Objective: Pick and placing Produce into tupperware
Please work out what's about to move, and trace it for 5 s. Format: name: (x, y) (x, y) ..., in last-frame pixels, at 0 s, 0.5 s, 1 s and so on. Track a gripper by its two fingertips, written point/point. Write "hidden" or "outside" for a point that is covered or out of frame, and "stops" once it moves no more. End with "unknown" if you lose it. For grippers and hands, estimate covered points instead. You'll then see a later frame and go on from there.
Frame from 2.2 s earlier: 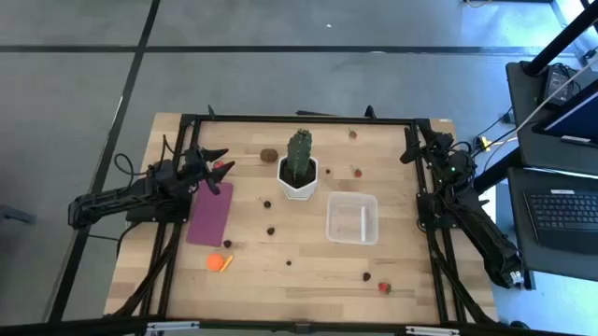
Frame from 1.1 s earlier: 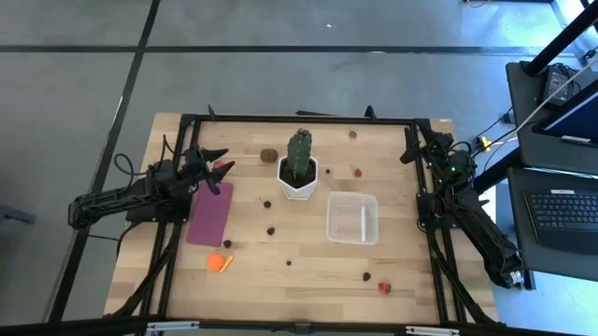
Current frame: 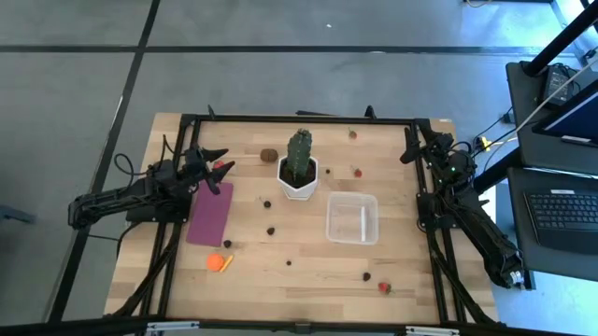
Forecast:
robot's left gripper: (229, 150)/(234, 161) (229, 150)/(235, 161) (229, 150)/(235, 161) (229, 150)/(234, 161) (228, 148)/(234, 160) (227, 148)/(234, 160) (225, 145)/(232, 156) (222, 143)/(231, 153) stops
robot's right gripper: (405, 128)/(418, 123) (405, 128)/(418, 123) (405, 128)/(418, 123) (406, 128)/(418, 124) (404, 129)/(413, 126) (395, 139)/(402, 132) (390, 147)/(396, 137) (391, 143)/(398, 135) (376, 130)/(390, 124) (352, 131)/(366, 120) (346, 139)/(359, 129)

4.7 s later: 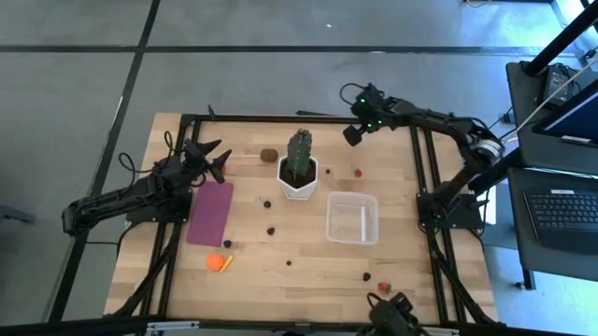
robot's right gripper: (348, 134)/(362, 124) (347, 142)/(359, 131) (347, 143)/(359, 133) (349, 141)/(356, 136) (351, 140)/(354, 138) (360, 150)/(364, 147) (356, 178)/(359, 174) (351, 201)/(354, 197) (352, 212)/(354, 207) (351, 214)/(354, 206) (354, 217)/(360, 200)

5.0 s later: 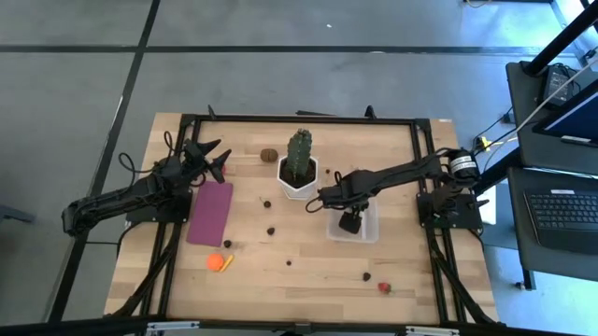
robot's right gripper: (354, 217)/(360, 200) (342, 186)/(347, 167) (363, 155)/(373, 138) (358, 156)/(367, 141) (356, 157)/(366, 143) (354, 173)/(362, 159) (356, 179)/(363, 165) (356, 180)/(362, 167) (356, 177)/(359, 170) (356, 176)/(359, 171) (353, 172)/(356, 167)

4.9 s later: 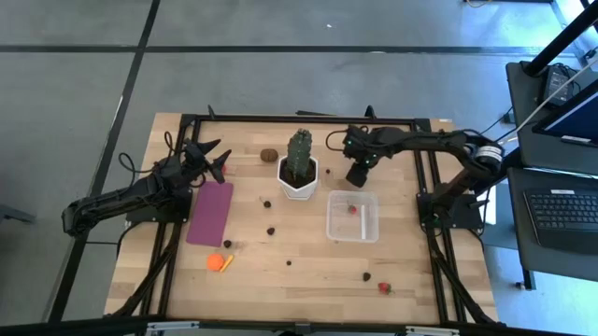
robot's right gripper: (355, 172)/(358, 166) (347, 198)/(349, 192) (348, 213)/(350, 207) (348, 215)/(351, 208) (348, 222)/(352, 210) (342, 225)/(350, 210) (350, 255)/(365, 242) (350, 271)/(365, 258) (350, 280)/(365, 267) (357, 282)/(370, 269) (358, 281)/(370, 269)

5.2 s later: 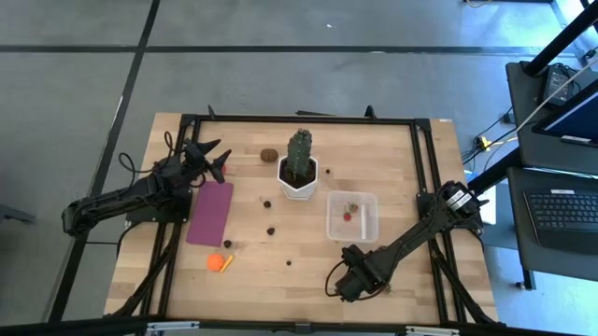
robot's right gripper: (359, 280)/(370, 269) (359, 280)/(371, 269) (362, 283)/(374, 273) (359, 282)/(371, 272) (362, 280)/(367, 275) (359, 281)/(364, 276) (353, 242)/(358, 236) (345, 206)/(349, 200) (351, 217)/(354, 211) (350, 220)/(354, 211) (352, 223)/(360, 208)

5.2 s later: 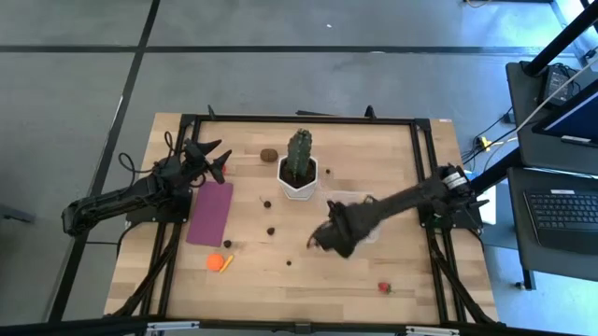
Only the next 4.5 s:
robot's right gripper: (353, 234)/(364, 219) (373, 270)/(387, 257) (375, 284)/(389, 271) (375, 292)/(388, 279) (375, 293)/(389, 282) (377, 294)/(391, 283) (381, 294)/(387, 289) (379, 287)/(385, 281) (356, 243)/(362, 237) (346, 220)/(350, 213)

